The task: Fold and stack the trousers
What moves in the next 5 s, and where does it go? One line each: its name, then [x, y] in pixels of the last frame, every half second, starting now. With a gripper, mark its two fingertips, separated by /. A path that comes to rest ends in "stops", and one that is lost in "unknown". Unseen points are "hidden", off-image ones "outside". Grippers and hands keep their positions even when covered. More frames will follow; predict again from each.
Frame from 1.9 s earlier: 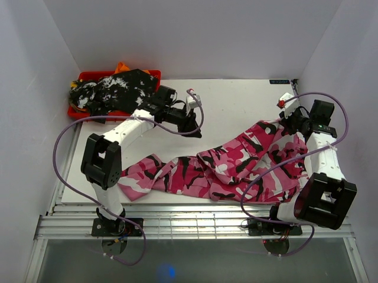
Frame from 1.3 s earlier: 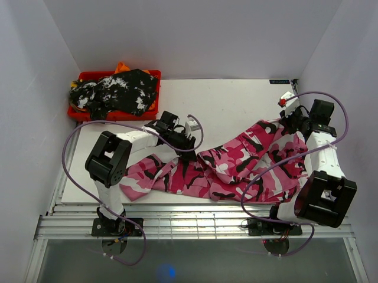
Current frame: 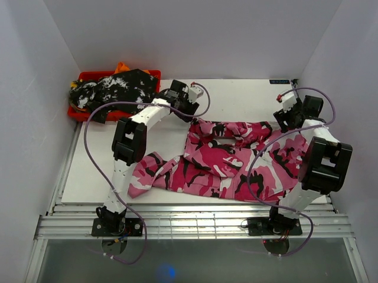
pink camouflage trousers: [229, 163] [229, 163] [229, 163] [229, 163] [227, 161] [225, 160] [222, 158] [210, 158] stops
robot's left gripper: [185, 113]/[192, 119] [206, 110]/[213, 123] [228, 151]/[236, 162] [227, 148]/[237, 156] [227, 155]/[228, 155] [209, 135]/[209, 135] [125, 114]/[125, 114] [89, 122]/[89, 122] [72, 104]/[90, 113] [124, 170]/[126, 188] [132, 182]/[130, 200]
robot's right gripper: [281, 124]/[295, 116] [281, 121]/[299, 111] [281, 151]/[295, 150] [283, 151]/[297, 152] [283, 163]/[296, 164] [287, 165]/[299, 165] [291, 167]/[302, 164] [295, 169]/[305, 163] [283, 156]/[295, 146] [278, 163]/[288, 150] [276, 173]/[285, 161]

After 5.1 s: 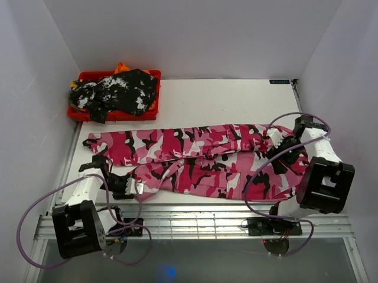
pink camouflage trousers: [211, 161] [215, 160] [218, 158] [220, 156] [220, 156] [221, 156] [214, 155] [205, 159] [198, 162] stops
robot's left gripper: [135, 186]/[133, 196] [143, 162]/[143, 162] [188, 119]/[188, 119] [169, 119]/[180, 124] [195, 152]/[200, 168] [195, 156]/[197, 161] [147, 119]/[147, 119] [93, 137]/[93, 137] [88, 171]/[88, 171] [86, 173]/[91, 173] [79, 132]/[96, 138]
robot's right gripper: [276, 173]/[285, 161] [275, 172]/[285, 163] [276, 169]/[286, 160] [279, 170]/[290, 160] [275, 182]/[286, 175] [276, 183]/[287, 177] [284, 185]/[295, 177] [287, 184]/[298, 176] [284, 182]/[296, 173] [282, 170]/[294, 161] [298, 182]/[311, 174]

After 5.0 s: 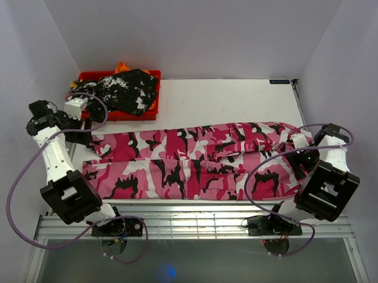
pink camouflage trousers: [197, 164] [197, 164] [197, 164] [197, 163] [198, 163] [194, 162] [186, 162] [170, 160] [162, 158] stops
robot's left gripper: [74, 134]/[92, 138] [115, 147]/[128, 152] [115, 144]/[129, 149] [114, 144]/[128, 148] [115, 148]/[127, 152] [164, 131]/[172, 145] [173, 150]/[182, 158] [168, 154]/[172, 155] [154, 154]/[156, 154] stops
robot's right gripper: [297, 179]/[311, 171] [311, 186]/[328, 181] [306, 168]/[306, 167] [278, 168]/[292, 161] [302, 189]/[318, 183] [298, 167]/[298, 167] [261, 159]/[261, 158] [235, 148]/[235, 147] [273, 138]/[283, 134] [259, 142]/[263, 136] [253, 144]/[255, 139]

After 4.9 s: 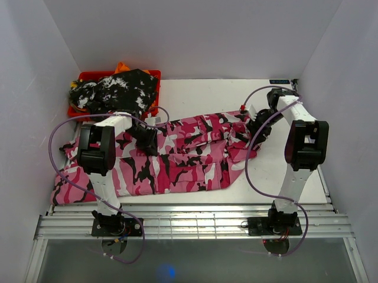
robot's right gripper: [252, 145]/[255, 139] [247, 141]/[249, 136] [246, 142]/[246, 141] [260, 130]/[260, 129] [292, 132]/[292, 132] [228, 129]/[228, 129] [201, 143]/[202, 134] [250, 123]/[250, 123] [248, 126]/[249, 126] [216, 113]/[217, 111] [198, 106]/[204, 93]

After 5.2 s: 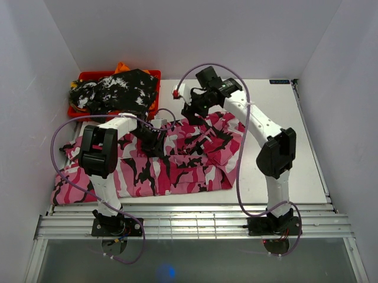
pink camouflage trousers: [156, 159] [156, 159] [163, 158] [174, 161] [175, 162] [178, 160] [187, 152] [188, 152] [189, 153] [197, 159] [197, 159]
robot's left gripper: [155, 157]/[163, 158] [155, 157]/[163, 158] [155, 157]/[163, 158] [153, 153]/[163, 154] [139, 135]/[149, 137] [124, 131]/[135, 131] [115, 133]/[126, 133] [102, 142]/[114, 140] [108, 133]/[119, 133] [96, 146]/[101, 146] [93, 133]/[106, 134]
robot's right gripper: [190, 124]/[193, 111] [200, 145]/[200, 139] [251, 136]/[251, 136] [306, 173]/[314, 155] [267, 131]/[274, 122] [264, 127]/[265, 126] [283, 114]/[291, 105] [280, 124]/[288, 114] [281, 158]/[284, 154] [288, 173]/[290, 170] [285, 154]/[288, 149]

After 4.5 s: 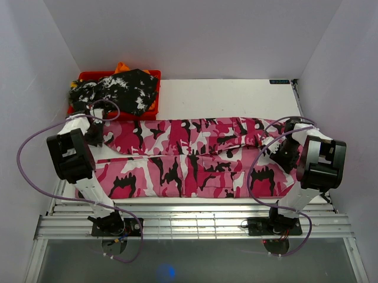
pink camouflage trousers: [197, 159] [197, 159] [198, 160] [198, 160] [199, 161] [198, 165] [198, 171] stops
robot's left gripper: [96, 146]/[101, 146] [93, 133]/[106, 134] [119, 131]/[130, 133] [84, 143]/[95, 143] [101, 132]/[110, 133] [105, 155]/[109, 155] [92, 146]/[104, 147] [95, 119]/[100, 127] [103, 131]/[106, 137] [104, 133]/[105, 137] [105, 136]/[105, 136]
robot's right gripper: [288, 173]/[290, 170] [285, 154]/[288, 148] [277, 149]/[280, 148] [279, 152]/[282, 150] [272, 133]/[274, 130] [258, 154]/[259, 152] [258, 154]/[261, 147] [291, 133]/[298, 119] [300, 135]/[306, 121] [300, 139]/[304, 126] [300, 143]/[300, 141]

